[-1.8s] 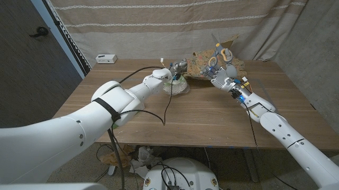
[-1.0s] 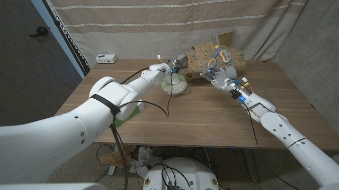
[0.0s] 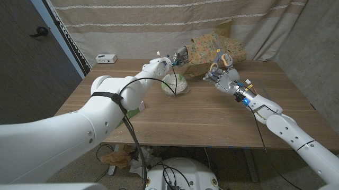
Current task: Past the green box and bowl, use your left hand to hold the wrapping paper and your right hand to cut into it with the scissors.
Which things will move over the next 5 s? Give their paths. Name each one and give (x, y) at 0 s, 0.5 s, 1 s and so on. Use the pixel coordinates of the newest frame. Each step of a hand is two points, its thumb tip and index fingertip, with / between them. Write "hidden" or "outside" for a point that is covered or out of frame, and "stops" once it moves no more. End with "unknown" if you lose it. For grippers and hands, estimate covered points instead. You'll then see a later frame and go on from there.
floral wrapping paper: (215, 52) (213, 52) (216, 51) (221, 52) (225, 54) (226, 55) (228, 56) (229, 55) (227, 52) stops
grey and orange scissors: (220, 56) (218, 59) (214, 62) (212, 64) (211, 65) (211, 66) (210, 68) (212, 68) (218, 66) stops
left robot hand: (188, 47)/(193, 54) (189, 47)/(194, 54) (193, 47)/(198, 55) (197, 49)/(203, 56) (200, 50)/(206, 57) (202, 50)/(208, 58) (204, 50)/(210, 58) (206, 49)/(211, 57) (206, 50)/(214, 57) stops
right robot hand: (227, 58)/(212, 69) (224, 60)/(211, 72) (220, 62)/(208, 75) (218, 63)/(205, 76) (217, 65)/(205, 78) (216, 66)/(204, 79) (216, 68)/(204, 81) (218, 68)/(207, 80) (223, 66)/(212, 78) stops

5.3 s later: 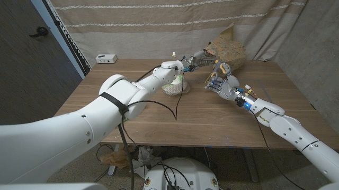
robot's left hand: (216, 54) (217, 56) (217, 58) (217, 59) (216, 61) (216, 60) (215, 61) (215, 61) (215, 62) (213, 62) (212, 59)

